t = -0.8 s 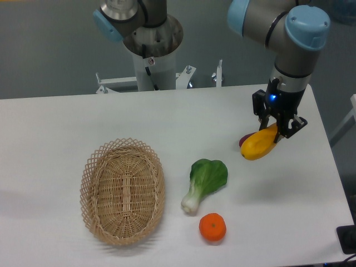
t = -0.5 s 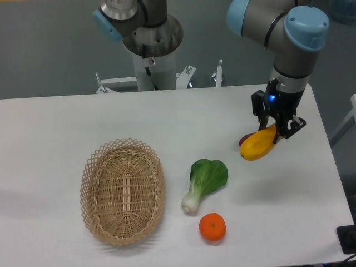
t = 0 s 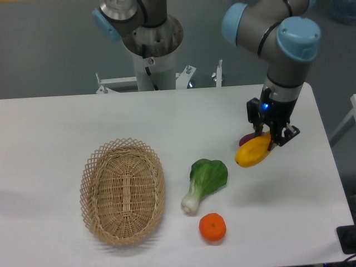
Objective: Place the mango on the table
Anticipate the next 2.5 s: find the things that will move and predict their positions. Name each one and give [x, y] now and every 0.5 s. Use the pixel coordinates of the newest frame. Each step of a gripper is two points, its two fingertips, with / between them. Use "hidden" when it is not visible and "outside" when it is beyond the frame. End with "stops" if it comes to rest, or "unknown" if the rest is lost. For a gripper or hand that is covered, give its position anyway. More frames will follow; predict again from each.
yellow mango: [253, 150] [252, 182] [246, 190] [248, 191] stops
gripper: [270, 147]/[257, 137] [270, 182]/[259, 173] [260, 188]/[250, 177] [268, 190]/[246, 170] [284, 188]/[257, 168] [292, 167]/[263, 145]

